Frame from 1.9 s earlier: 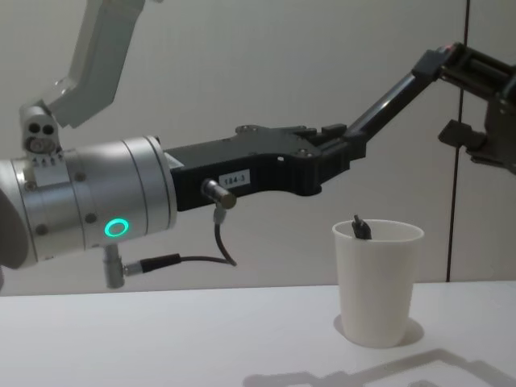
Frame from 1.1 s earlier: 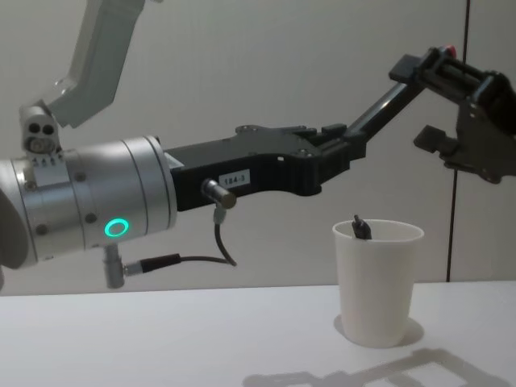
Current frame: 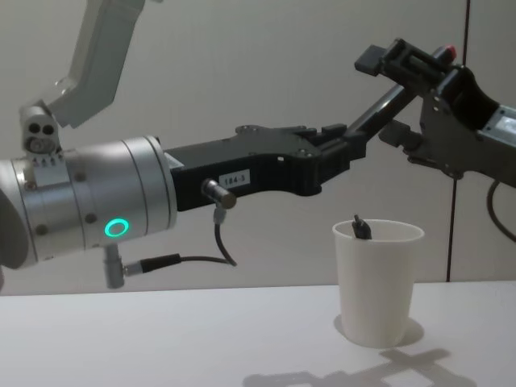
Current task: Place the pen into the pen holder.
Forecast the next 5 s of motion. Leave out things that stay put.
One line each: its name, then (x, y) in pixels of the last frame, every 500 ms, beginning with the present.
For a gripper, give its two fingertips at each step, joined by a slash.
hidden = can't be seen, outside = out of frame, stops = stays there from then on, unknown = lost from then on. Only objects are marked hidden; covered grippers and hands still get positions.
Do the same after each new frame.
black marker with red ends: (383, 113) (383, 113) (383, 113) (383, 113) (385, 113) (385, 113) (389, 113) (409, 117) (428, 123) (439, 127) (432, 140)
left gripper: (360, 144)/(340, 133) (360, 144)/(340, 133) (360, 144)/(340, 133) (360, 145)/(340, 133) (364, 146)/(338, 133) (374, 149)/(332, 132) (389, 153)/(320, 130) stops
right gripper: (363, 60)/(385, 132) (368, 59)/(390, 131) (373, 61)/(394, 125) (377, 73)/(393, 116) (382, 80)/(393, 109) (385, 85)/(393, 106) (388, 85)/(396, 106) (408, 89)/(414, 106) (423, 99)/(429, 108) (430, 110)/(438, 113) (420, 127)/(435, 127)

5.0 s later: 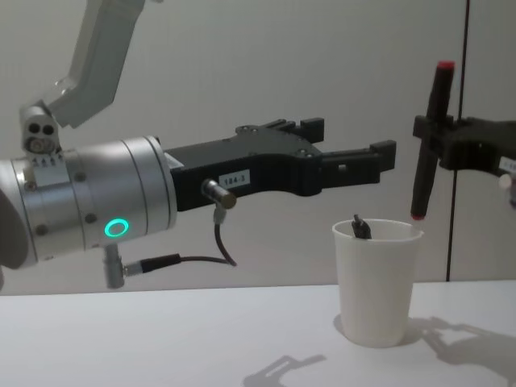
black marker with red ends: (432, 140) (414, 148) (406, 144) (395, 183) (383, 267) stops
left gripper: (390, 154)/(318, 130) (390, 154)/(318, 130) (390, 154)/(318, 130) (390, 154)/(318, 130) (390, 154)/(318, 130) (390, 154)/(318, 130) (382, 158)/(309, 133) (360, 166)/(288, 142) (331, 177)/(258, 153) (290, 189)/(217, 164) (261, 196)/(185, 169)
right gripper: (420, 127)/(435, 127) (401, 135)/(420, 134) (393, 133)/(414, 131) (385, 157)/(404, 154) (369, 185)/(405, 163) (374, 164)/(427, 146) (384, 157)/(449, 142) (404, 169)/(470, 157) (426, 189)/(495, 178) (444, 211)/(514, 200) (445, 213)/(514, 202)

